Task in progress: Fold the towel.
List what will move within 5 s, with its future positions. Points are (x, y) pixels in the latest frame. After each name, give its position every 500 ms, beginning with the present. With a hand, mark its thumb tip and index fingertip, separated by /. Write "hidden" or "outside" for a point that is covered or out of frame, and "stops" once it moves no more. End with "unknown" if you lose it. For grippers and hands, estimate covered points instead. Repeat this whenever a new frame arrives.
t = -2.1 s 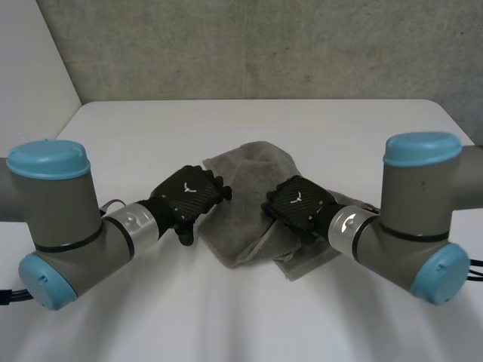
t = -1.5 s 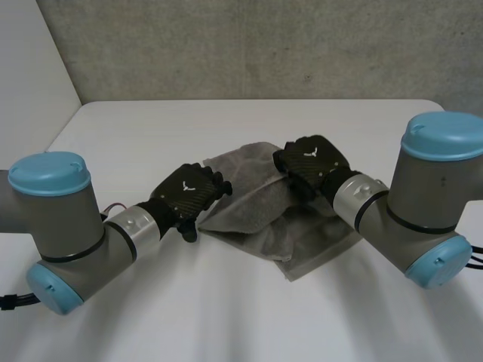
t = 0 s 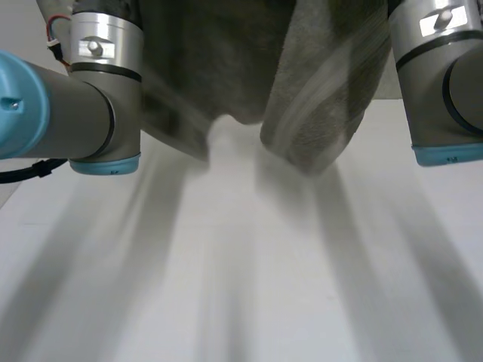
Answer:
gray towel: (253, 64) (223, 197) (222, 209) (219, 213) (220, 210) (230, 194) (251, 207) (241, 54) (239, 90) (242, 173) (251, 172)
left robot hand: outside (155, 222)/(166, 198) (146, 246)/(162, 214) (141, 258)/(159, 223) (138, 252)/(153, 218) (124, 215)/(137, 186) (129, 166)/(141, 138) outside outside (155, 214)/(169, 174) (148, 219)/(156, 170)
right robot hand: outside (316, 241)/(284, 205) (330, 210)/(289, 145) (310, 239)/(266, 205) (317, 229)/(282, 206) (361, 163)/(336, 138) (383, 158)/(362, 139) outside outside (363, 213)/(346, 187) (406, 202)/(396, 184)

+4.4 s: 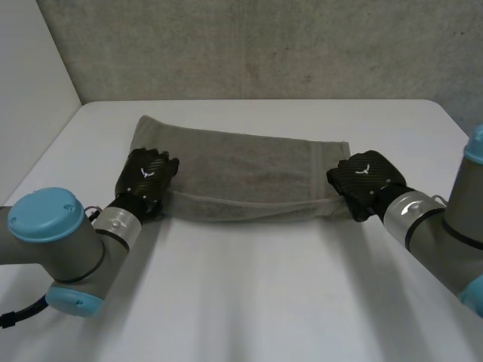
gray towel: (240, 173) (249, 172) (250, 173) (249, 177) (248, 173) (250, 169) (254, 198) (245, 34) (239, 161) (240, 176) (246, 190)
left robot hand: (157, 213)/(172, 175) (149, 218)/(159, 171) (133, 214)/(139, 165) (125, 218)/(137, 163) (113, 204)/(120, 174) (89, 156)/(97, 131) (108, 145)/(115, 122) (54, 15)/(63, 2) (106, 192)/(119, 166) (94, 206)/(106, 179) (81, 216)/(99, 190)
right robot hand: (355, 215)/(336, 188) (397, 204)/(386, 185) (410, 204)/(402, 186) (408, 211)/(398, 194) (408, 211)/(398, 194) (416, 154)/(405, 138) (396, 122)/(383, 107) (417, 12)/(412, 1) (367, 212)/(345, 186) (368, 239)/(346, 203) (403, 226)/(382, 199)

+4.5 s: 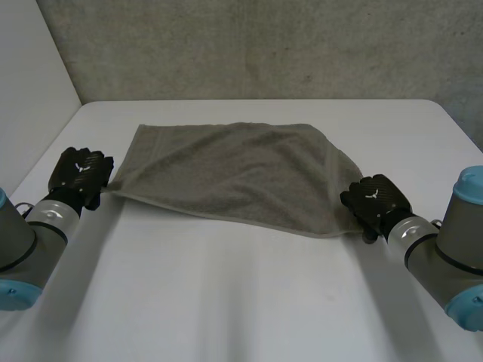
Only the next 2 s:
gray towel: (240, 176) (246, 190) (251, 205) (248, 121) (243, 32)
left robot hand: (94, 206)/(106, 179) (81, 216)/(99, 190) (68, 227)/(91, 200) outside outside
right robot hand: (368, 239)/(346, 203) (403, 226)/(382, 199) (438, 212)/(417, 195) outside outside

